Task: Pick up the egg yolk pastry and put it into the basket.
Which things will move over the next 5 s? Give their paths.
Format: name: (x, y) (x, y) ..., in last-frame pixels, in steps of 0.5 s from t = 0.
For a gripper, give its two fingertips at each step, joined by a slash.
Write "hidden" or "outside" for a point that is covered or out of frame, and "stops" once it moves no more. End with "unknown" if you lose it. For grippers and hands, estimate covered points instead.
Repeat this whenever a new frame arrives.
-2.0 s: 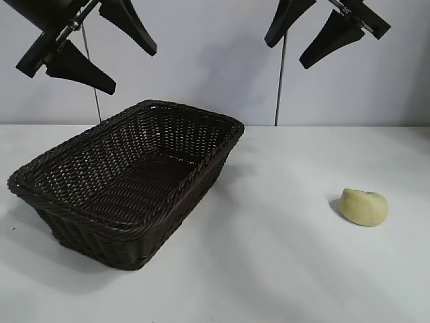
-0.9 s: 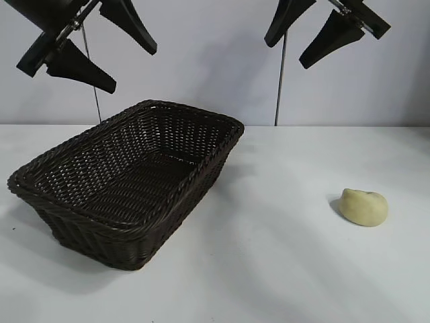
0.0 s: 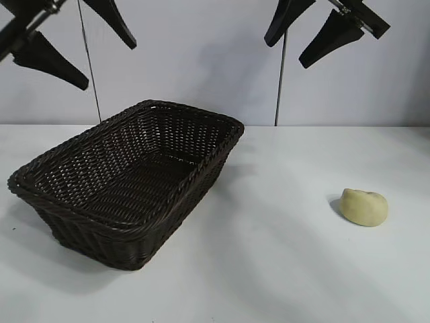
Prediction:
dark wicker basket: (128, 183) (128, 183) (128, 183) (128, 183) (128, 183) (128, 183) (128, 183) (135, 185) (142, 186) (146, 183) (161, 168)
left gripper: (134, 46)/(85, 87) (88, 20)/(30, 62) (45, 97)/(0, 148) (73, 138)/(16, 193) (71, 160)/(19, 216) (81, 185)/(31, 238) (91, 203)/(46, 250) (81, 208)/(56, 239) (72, 214)/(65, 228) (70, 204)/(63, 218) (72, 185)/(65, 196)

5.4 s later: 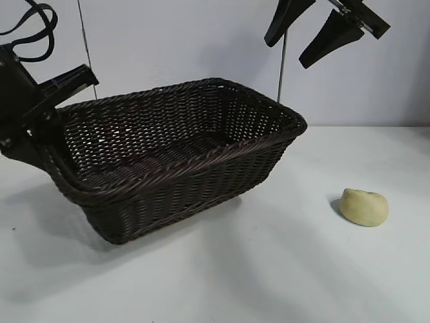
dark wicker basket: (172, 157) (193, 161) (203, 168) (200, 165) (197, 167) (197, 179) (198, 189) stops
left gripper: (74, 172)/(66, 180) (97, 156)/(85, 161) (112, 152)/(99, 155) (115, 151)/(102, 155) (114, 155)/(102, 159) (115, 167)/(103, 171) (126, 172)/(94, 177) (132, 157)/(82, 167) (122, 120)/(76, 135) (122, 59)/(77, 86) (131, 31)/(87, 68)

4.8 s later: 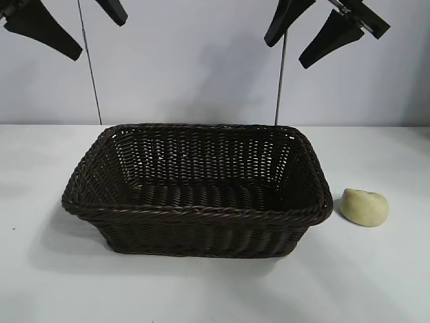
pale yellow egg yolk pastry: (363, 207) (363, 207) (363, 207) (363, 207) (363, 207) (363, 207) (363, 207) (363, 207) (364, 207) (365, 207) (368, 199)
left gripper: (123, 22)/(77, 57) (136, 43)/(93, 82) (131, 55)/(87, 91) (128, 59)/(84, 93) stops
right gripper: (269, 44)/(303, 65) (269, 44)/(303, 65) (269, 44)/(304, 65) (282, 46)/(316, 66) (322, 53)/(358, 68) (363, 59)/(401, 71) (377, 116)/(418, 128) (372, 150)/(417, 163) (356, 170)/(407, 186) (351, 198)/(393, 212) (366, 197)/(388, 199)

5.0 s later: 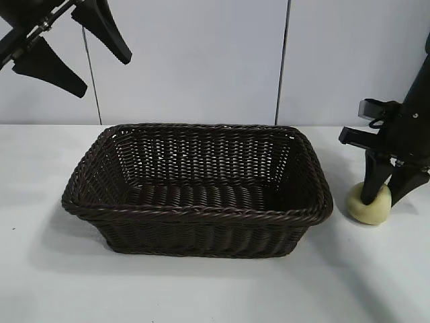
pale yellow egg yolk pastry: (369, 203) (364, 145) (346, 91) (280, 99) (230, 130) (226, 193) (230, 197) stops
right gripper: (366, 201)/(388, 203) (362, 144)/(384, 146) (343, 90)/(365, 92) (276, 98)/(298, 99) (226, 123)/(248, 123) (218, 160)/(243, 162) (226, 134)/(257, 139) (274, 79)/(306, 88) (297, 49)/(330, 59) stops

